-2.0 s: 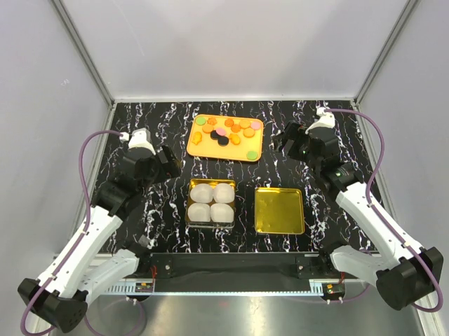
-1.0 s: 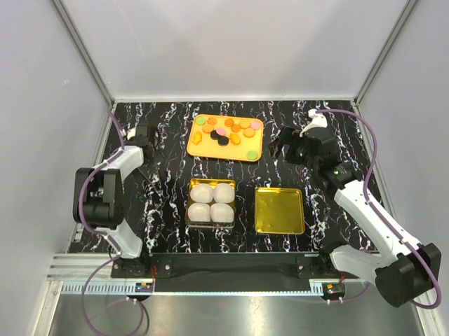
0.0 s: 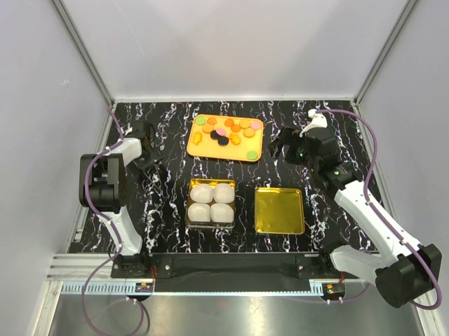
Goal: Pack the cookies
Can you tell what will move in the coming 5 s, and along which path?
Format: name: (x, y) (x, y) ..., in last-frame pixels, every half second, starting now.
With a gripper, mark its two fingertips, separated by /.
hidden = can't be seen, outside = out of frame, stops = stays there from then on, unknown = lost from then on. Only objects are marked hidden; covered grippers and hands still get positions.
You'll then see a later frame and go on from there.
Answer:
metal tongs: (149, 170) (149, 170) (149, 169) (149, 161) (147, 151) (179, 141) (205, 134) (214, 134) (218, 137) stops
left gripper: (142, 171)/(161, 164) (143, 172)/(160, 165) (145, 172)/(158, 167) (144, 166)/(154, 163) (142, 158)/(152, 155) (173, 146)/(184, 145) (199, 137)/(211, 137) (208, 137)/(221, 138) (211, 140)/(224, 140) stops

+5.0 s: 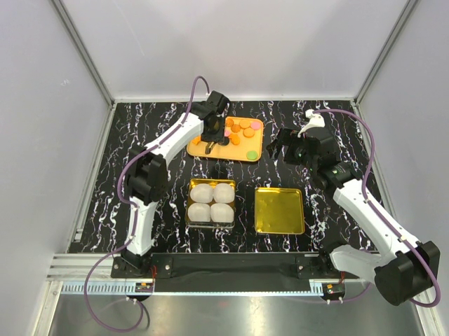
metal tongs: (217, 139) (217, 143) (218, 141) (220, 139) (220, 141) (220, 141) (221, 145) (219, 145) (215, 146) (215, 151) (226, 152)
pink round cookie: (226, 133) (226, 135) (227, 136) (228, 137) hidden hidden hidden hidden hidden (235, 153) (236, 154)
left gripper: (212, 141)/(222, 142) (211, 146)/(222, 146) (212, 145)/(224, 146) (213, 142)/(225, 143) (214, 145)/(225, 146) (214, 146)/(226, 147) (215, 147)/(226, 148) (214, 147)/(224, 148) (209, 148)/(220, 149) (209, 154)/(219, 156) (219, 156)/(230, 159)

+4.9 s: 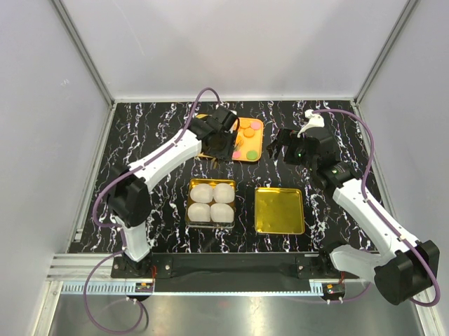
metal tongs: (226, 152) (228, 155) (229, 157) (229, 157) (229, 156) (229, 152) (220, 154) (200, 171) (186, 193) (187, 200) (190, 198)
pink round cookie: (236, 154) hidden hidden hidden hidden hidden (224, 146) (211, 158) (199, 179) (199, 190) (201, 194)
left gripper: (218, 156)/(229, 158) (221, 159)/(232, 161) (222, 160)/(233, 162) (222, 160)/(233, 162) (222, 159)/(232, 161) (223, 154)/(233, 156) (214, 156)/(222, 158) (194, 173)/(202, 176) (180, 195)/(188, 199) (180, 203)/(187, 206) (183, 201)/(191, 204)

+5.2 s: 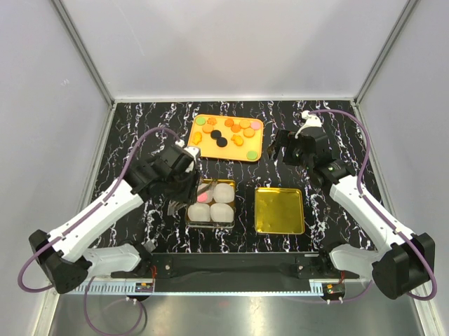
metal tongs: (192, 197) (209, 165) (217, 144) (215, 144) (216, 145) (217, 146) (215, 146) (213, 146) (209, 150) (205, 173) (205, 194)
black round cookie: (222, 142) hidden (222, 142) hidden hidden hidden hidden hidden (217, 139) (219, 162) (223, 183)
left gripper: (184, 200)/(193, 204) (203, 169)/(213, 172) (211, 148)/(222, 151) (209, 148)/(221, 150) (210, 149)/(221, 151) (210, 149)/(221, 151) (210, 149)/(219, 151) (207, 149)/(216, 151) (202, 153)/(210, 156) (198, 176)/(205, 179) (199, 197)/(206, 200)

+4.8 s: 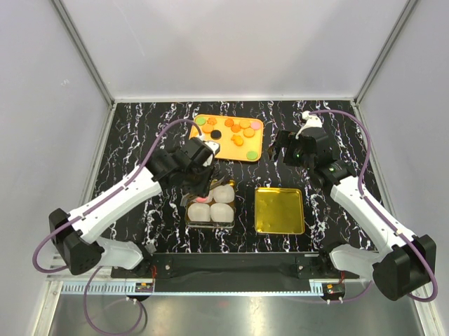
metal tongs: (205, 191) (206, 201) (208, 202) (212, 191) (226, 153) (231, 141) (233, 141) (234, 144) (233, 146) stops
black round cookie: (224, 180) (221, 190) (222, 194) stops
left gripper: (199, 193)/(206, 197) (199, 204)/(206, 208) (199, 204)/(208, 209) (203, 194)/(213, 199) (216, 157)/(227, 160) (224, 147)/(236, 149) (227, 147)/(240, 149) (227, 150)/(240, 152) (226, 150)/(238, 152) (225, 152)/(235, 154) (224, 150)/(234, 152)

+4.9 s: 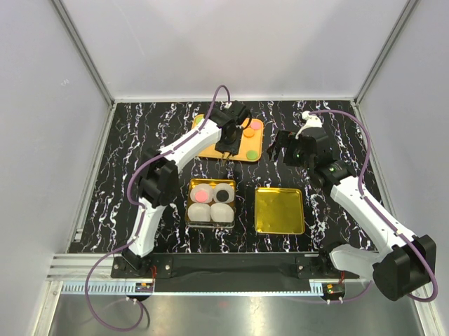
metal tongs: (231, 149) (228, 142) (216, 149) (194, 171) (179, 200) (176, 213) (176, 218) (176, 220) (177, 219) (181, 206) (193, 161)
orange fish-shaped cookie: hidden hidden hidden (201, 162) (193, 187) (190, 199) (194, 206) (200, 212) (207, 218) stops
left gripper: (225, 152)/(235, 154) (222, 145)/(232, 147) (209, 152)/(218, 154) (185, 175)/(193, 178) (169, 203)/(177, 207) (164, 217)/(172, 220) (164, 221)/(173, 225) (165, 223)/(175, 227) (165, 222)/(176, 226) (170, 211)/(180, 215) (185, 167)/(197, 169)

